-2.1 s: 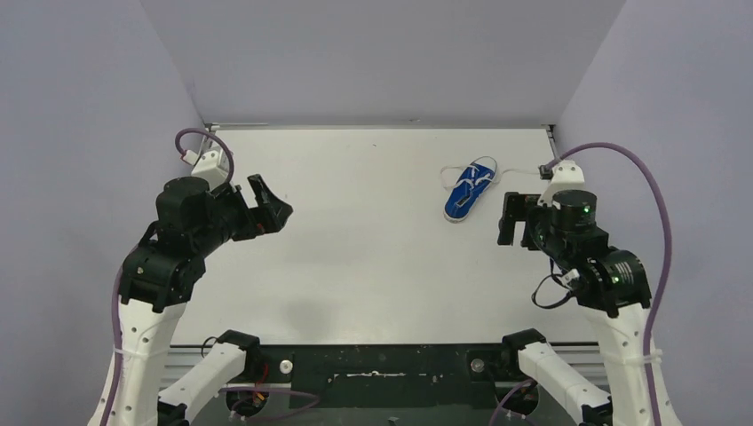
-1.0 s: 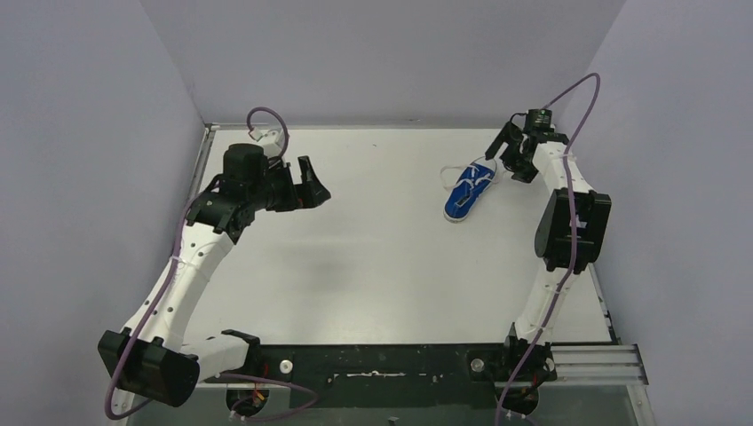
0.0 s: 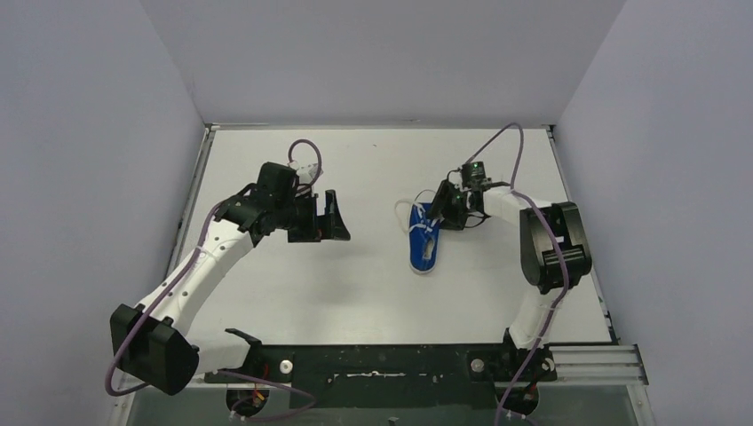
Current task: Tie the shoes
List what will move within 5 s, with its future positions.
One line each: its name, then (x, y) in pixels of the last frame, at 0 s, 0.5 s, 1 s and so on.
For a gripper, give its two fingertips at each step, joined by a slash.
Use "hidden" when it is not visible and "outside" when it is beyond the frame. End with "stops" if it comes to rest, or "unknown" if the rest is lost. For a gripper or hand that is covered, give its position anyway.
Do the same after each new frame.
blue sneaker with white laces: (425, 232) (409, 262) (406, 268) stops
robot's left gripper: (322, 239)/(349, 237) (356, 253)/(377, 245) (367, 235)/(387, 235) (360, 241)/(371, 244) (329, 262)/(331, 262) (336, 254)/(355, 261) (367, 241)/(380, 252) (376, 247)/(379, 250) (378, 252)/(379, 253) (401, 256)/(401, 256) (416, 247)/(417, 248)
robot's right gripper: (426, 218)/(439, 226) (412, 245)/(439, 258) (435, 217)/(461, 227) (437, 220)/(454, 225) (469, 246)/(471, 246) (456, 245)/(458, 245) (460, 248)/(462, 249) (461, 249)/(463, 249) (461, 242)/(463, 242) (435, 216)/(437, 217) (427, 206)/(428, 207)

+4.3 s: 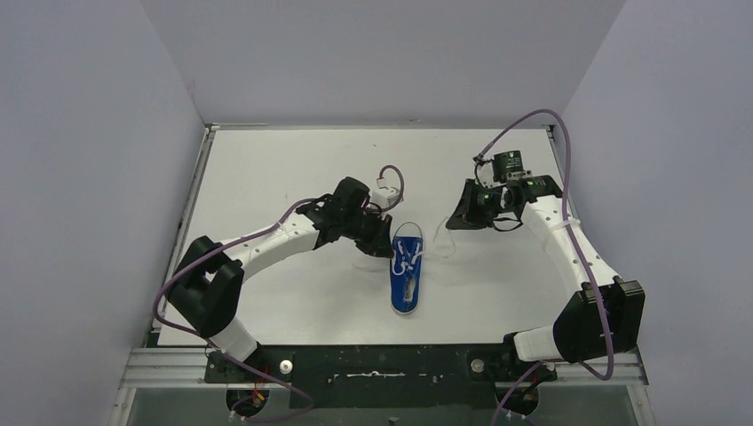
robot's left gripper: (393, 254)/(393, 255) (413, 248)/(414, 248) (420, 246)/(421, 247) (421, 246)/(422, 248) (421, 246)/(423, 251) (419, 242)/(422, 248) (415, 244)/(419, 252) (422, 247)/(423, 248) (415, 248)/(416, 248) stops
robot's right gripper: (447, 226)/(449, 226) (429, 208)/(431, 209) (423, 206)/(424, 207) (419, 206)/(420, 207) (417, 204)/(418, 205) (416, 203)/(418, 204) (416, 203)/(418, 204) (416, 203)/(417, 204) (406, 190)/(408, 192) (383, 199)/(397, 208) (421, 225)/(428, 230)

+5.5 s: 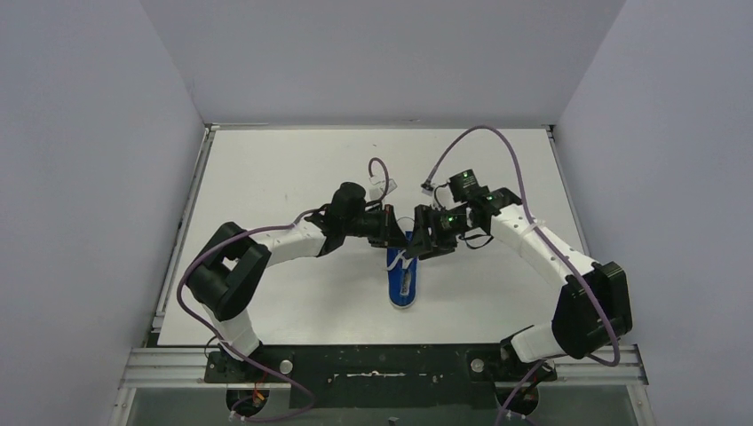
robot's left gripper: (411, 245)/(412, 245) (408, 249)/(409, 248) (409, 246)/(409, 245) (409, 249)/(409, 249) (410, 248)/(411, 248) (403, 239)/(406, 238) (389, 246)/(398, 246) (376, 271)/(386, 271) (379, 293)/(386, 292) (373, 270)/(385, 276) (405, 201)/(411, 208)
robot's right gripper: (407, 255)/(419, 256) (385, 270)/(396, 269) (386, 264)/(397, 263) (402, 257)/(421, 258) (417, 247)/(434, 251) (415, 248)/(431, 252) (414, 244)/(431, 249) (404, 278)/(420, 275) (414, 274)/(416, 274) (409, 242)/(411, 242) (408, 242)/(409, 242)

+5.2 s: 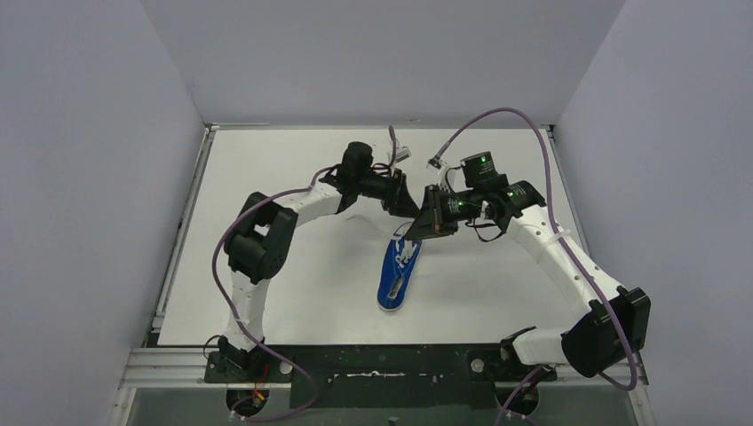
robot's left gripper: (420, 212)/(423, 216) (414, 234)/(414, 235) (403, 237)/(404, 240) (397, 239)/(398, 241) (408, 246)/(408, 250) stops
robot's right gripper: (406, 237)/(408, 237) (398, 218)/(399, 218) (397, 209)/(398, 209) (407, 198)/(408, 198) (401, 194)/(403, 194) (398, 189)/(399, 190) (408, 220)/(410, 219) (401, 234)/(403, 234) (397, 243)/(399, 244) (397, 248)/(398, 249) (401, 253)/(407, 257)

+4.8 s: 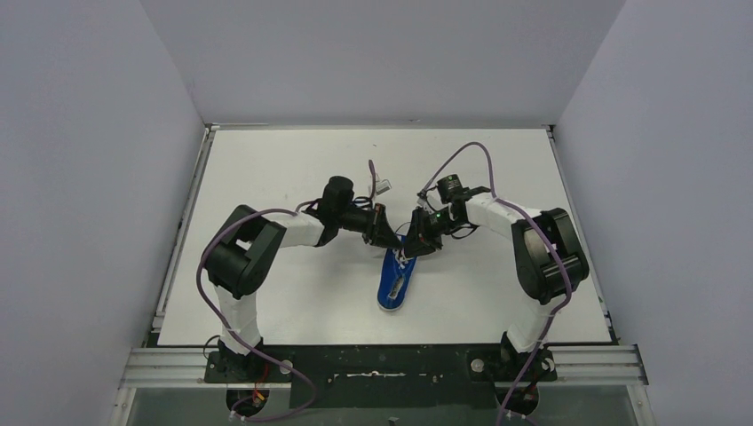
robot's right gripper: (399, 255)/(402, 257) (402, 251)/(410, 256) (398, 245)/(407, 245) (400, 250)/(407, 250) (396, 256)/(397, 256) (405, 248)/(407, 249) (410, 255)/(419, 252) (394, 261)/(400, 254) (402, 259)/(407, 253) (404, 258)/(408, 252) (396, 264)/(398, 263)

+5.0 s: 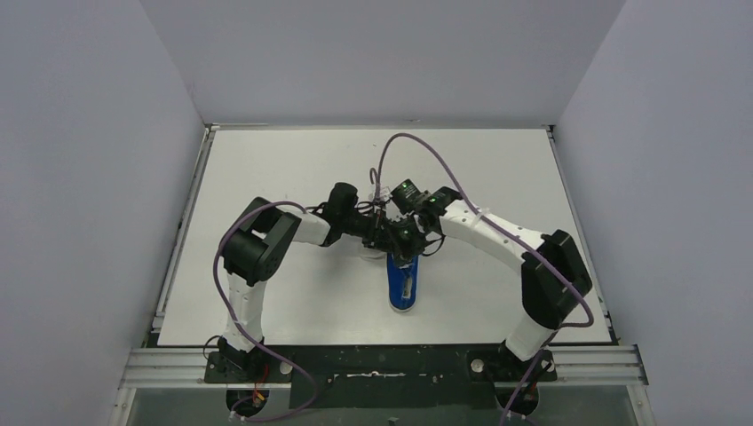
robot's left gripper: (401, 252)/(402, 252) (387, 243)/(396, 247) (381, 256)/(390, 260) (386, 265)/(387, 265) (369, 276)/(369, 276) (353, 272)/(354, 272) (343, 273)/(347, 273) (364, 251)/(378, 260) (383, 266)/(387, 270) (386, 262)/(386, 262) (390, 250)/(391, 251)
robot's right gripper: (397, 264)/(399, 263) (422, 270)/(424, 270) (451, 262)/(453, 262) (473, 255)/(476, 256) (510, 261)/(513, 262) (515, 265)/(517, 265) (507, 262)/(510, 263) (474, 245)/(503, 256) (464, 256)/(482, 271) (471, 262)/(480, 271) (452, 228)/(453, 229)

